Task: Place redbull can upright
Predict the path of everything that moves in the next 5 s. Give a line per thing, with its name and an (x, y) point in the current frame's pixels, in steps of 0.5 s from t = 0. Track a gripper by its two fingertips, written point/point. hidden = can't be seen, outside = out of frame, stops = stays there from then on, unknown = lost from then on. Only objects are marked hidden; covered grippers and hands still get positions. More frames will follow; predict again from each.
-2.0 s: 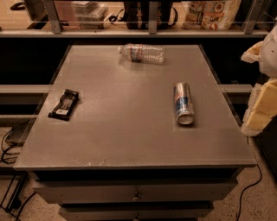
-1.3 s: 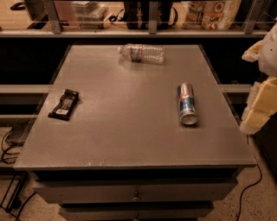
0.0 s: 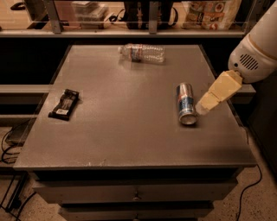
blue and silver Red Bull can: (186, 104) (186, 104) (186, 104) (187, 104) (186, 104) (187, 103) (191, 103) (194, 108) (195, 99) (197, 85) (196, 73)
robot gripper: (199, 111)/(232, 69) (194, 111)/(226, 70) (178, 111)/(211, 72) (163, 112)/(197, 77) (159, 112)/(195, 84) (162, 111)/(196, 90) (172, 107)/(197, 91) (176, 104)/(193, 93) (177, 94)/(191, 82) (177, 78)/(188, 65) (174, 61)/(181, 47)

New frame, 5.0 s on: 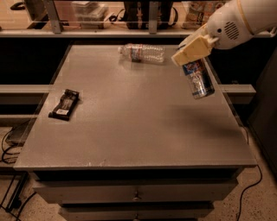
blue and silver Red Bull can: (196, 73) (193, 72) (190, 74) (172, 72) (155, 70) (146, 70) (143, 72) (142, 77) (143, 81) (144, 86) (147, 93)
robot gripper: (174, 61)/(181, 47) (171, 60)/(176, 45) (168, 63)/(172, 48) (151, 66)/(152, 49) (135, 68)/(135, 48) (128, 70)/(125, 49) (125, 73)/(122, 51) (125, 76)/(124, 53) (127, 79)/(128, 56) (129, 83)/(132, 60) (132, 90)/(136, 68)

